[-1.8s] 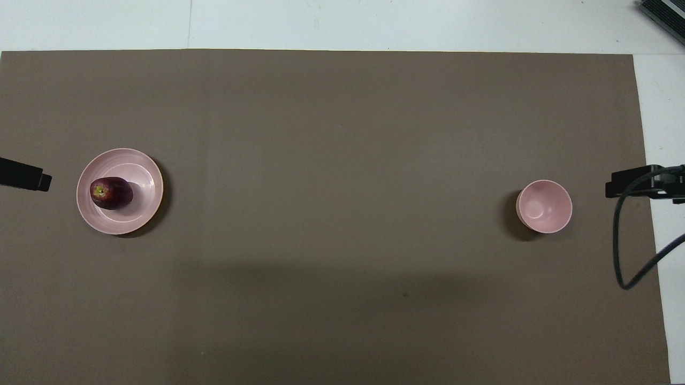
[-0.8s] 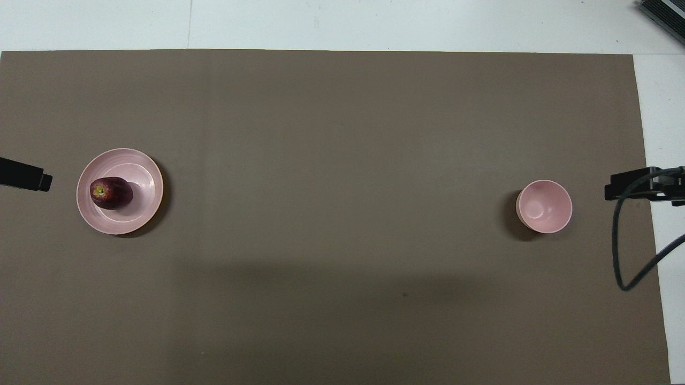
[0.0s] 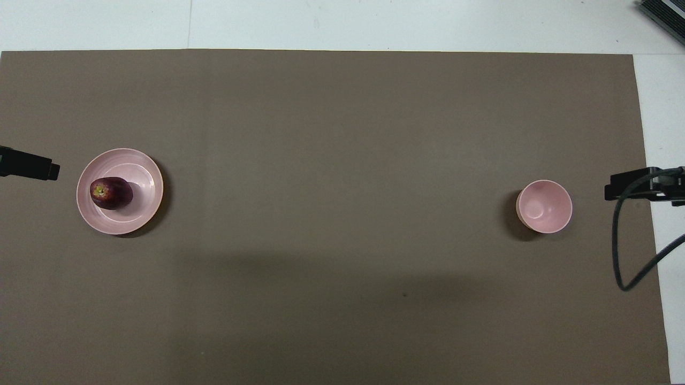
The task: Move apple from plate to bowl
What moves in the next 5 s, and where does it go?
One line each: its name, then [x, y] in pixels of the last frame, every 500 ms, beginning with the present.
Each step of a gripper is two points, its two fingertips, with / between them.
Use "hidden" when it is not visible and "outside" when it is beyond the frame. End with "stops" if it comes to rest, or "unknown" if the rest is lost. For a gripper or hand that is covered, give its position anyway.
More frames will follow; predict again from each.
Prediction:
dark red apple: [111, 192] [111, 192] [111, 192] [111, 192] [111, 192] [114, 189] [142, 179] [212, 168] [289, 168] [342, 180] [358, 180]
robot's left gripper: [50, 171]/outside [88, 161]/[35, 153] [96, 171]/[52, 162] [121, 179]/[82, 171] [127, 186]/[91, 179] [124, 186]/[97, 180] [144, 171]/[119, 167] [222, 154]/[198, 156] [304, 158]/[280, 161] [354, 169]/[328, 169] [369, 169]/[342, 170]
robot's right gripper: [673, 198]/[610, 193] [669, 198]/[606, 193] [596, 190]/[542, 188] [543, 200]/[498, 198] [490, 204]/[450, 195] [458, 217]/[421, 199] [423, 220]/[396, 188] [380, 208]/[372, 160] [360, 201]/[359, 155] stops

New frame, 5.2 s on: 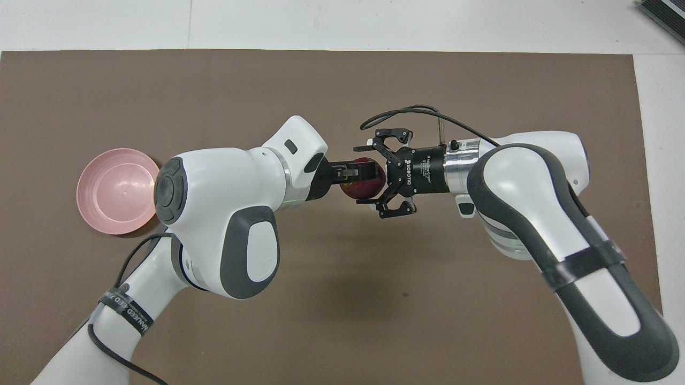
dark red apple: [362, 179] [365, 176] [370, 174] [373, 180] [419, 188] [501, 197] [555, 202] [550, 205] [548, 206] [545, 205] [543, 204]
robot's left gripper: [373, 166]/[346, 168] [376, 163]/[349, 165] [386, 161]/[345, 164] [350, 168]/[311, 172] [276, 167]/[235, 167] [223, 153]/[181, 155] [166, 137]/[116, 138] [146, 138]/[91, 138] [109, 162]/[45, 161] [105, 179]/[40, 179] [103, 180]/[39, 180]
robot's right gripper: [358, 199]/[356, 152] [355, 196]/[352, 158] [359, 191]/[356, 156] [365, 195]/[359, 161] [414, 197]/[398, 173] [513, 198]/[483, 189] [568, 198]/[538, 193] [562, 205]/[533, 200] [561, 207]/[533, 203] [567, 207]/[529, 201] [577, 193]/[534, 188]

